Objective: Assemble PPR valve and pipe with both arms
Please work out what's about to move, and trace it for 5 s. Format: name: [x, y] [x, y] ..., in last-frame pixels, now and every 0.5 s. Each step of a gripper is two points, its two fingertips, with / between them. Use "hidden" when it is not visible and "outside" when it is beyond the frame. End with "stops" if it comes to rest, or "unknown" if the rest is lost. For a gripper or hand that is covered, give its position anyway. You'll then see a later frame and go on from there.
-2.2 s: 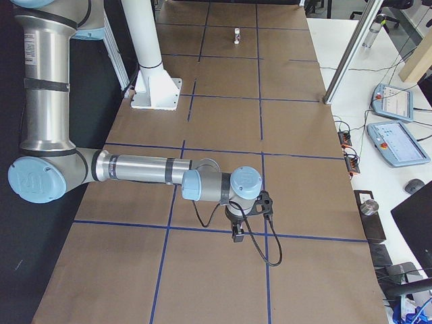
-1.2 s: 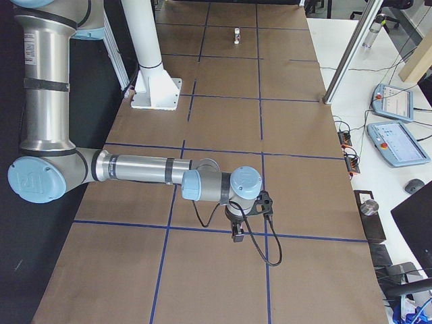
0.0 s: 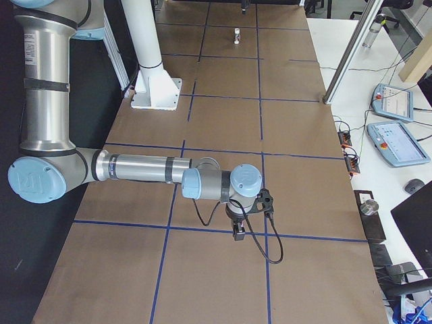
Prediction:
white and brass PPR valve: [237, 36] [237, 36] [237, 36] [237, 36] [237, 36] [237, 36] [239, 39] [242, 42] [244, 46] [240, 66] [237, 83]
robot's left gripper: [245, 11]/[242, 16] [238, 20]/[236, 26] [236, 26]/[234, 32] [236, 27]/[234, 33] [237, 28]/[235, 35] [236, 31]/[235, 35] [236, 33]/[235, 35] [240, 33]/[239, 35] [243, 41]/[243, 43] [238, 61]/[238, 64] [236, 80]/[236, 83]

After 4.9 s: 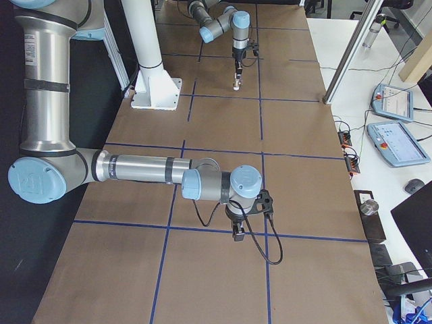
white and brass PPR valve: [237, 82] [236, 85] [235, 88] stops
robot's left gripper: [236, 76]/[237, 80] [234, 85]/[235, 88] [234, 85]/[234, 89] [234, 85]/[234, 89] [234, 86]/[234, 89] [233, 85]/[234, 89] [234, 81]/[236, 90] [234, 74]/[235, 82] [240, 48]/[237, 56] [244, 15]/[240, 22] outside/[234, 3]
robot's right gripper: [231, 211]/[235, 235] [231, 211]/[235, 235] [231, 211]/[235, 235] [231, 212]/[235, 235] [231, 212]/[235, 235] [231, 212]/[235, 235] [231, 212]/[235, 235] [232, 210]/[236, 234] [234, 206]/[239, 230] [237, 202]/[243, 225] [240, 192]/[246, 214]

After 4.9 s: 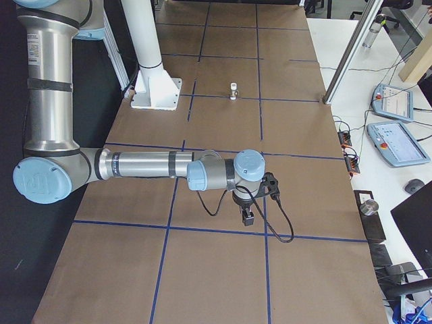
small chrome pipe fitting: hidden hidden [230, 183] [230, 183] [230, 183] [230, 183] [230, 183] [233, 165] [239, 136] [244, 106] [241, 94]
robot's right gripper: [239, 197]/[245, 219] [242, 180]/[245, 200] [239, 169]/[241, 187] [232, 169]/[234, 187] [227, 172]/[229, 188] [227, 175]/[229, 187] [228, 178]/[229, 183] [237, 159]/[238, 164] [246, 124]/[245, 128] [242, 93]/[240, 97] [238, 76]/[236, 79]

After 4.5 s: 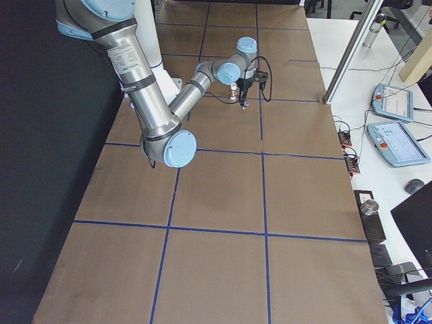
small chrome pipe fitting: [244, 105] [241, 93] [237, 81] [236, 78] [235, 78] [234, 79] [234, 80] stops
robot's right gripper: [241, 92]/[240, 95] [238, 75]/[236, 78] [237, 74]/[235, 77] [235, 74]/[235, 78] [233, 76]/[234, 79] [231, 76]/[232, 79] [232, 77]/[233, 80] [232, 78]/[233, 81] stops

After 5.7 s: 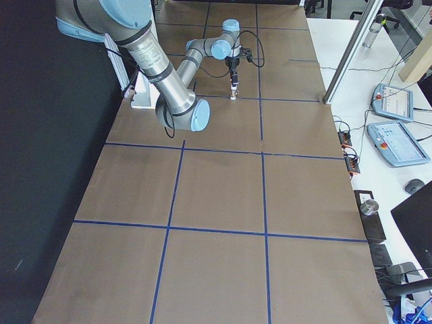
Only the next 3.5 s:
robot's right gripper: [232, 79]/[234, 86] [239, 73]/[242, 84] [257, 82]/[260, 94] [269, 114]/[276, 127] [264, 163]/[275, 180] [240, 207]/[249, 230] [231, 212]/[236, 237] [229, 209]/[235, 233]

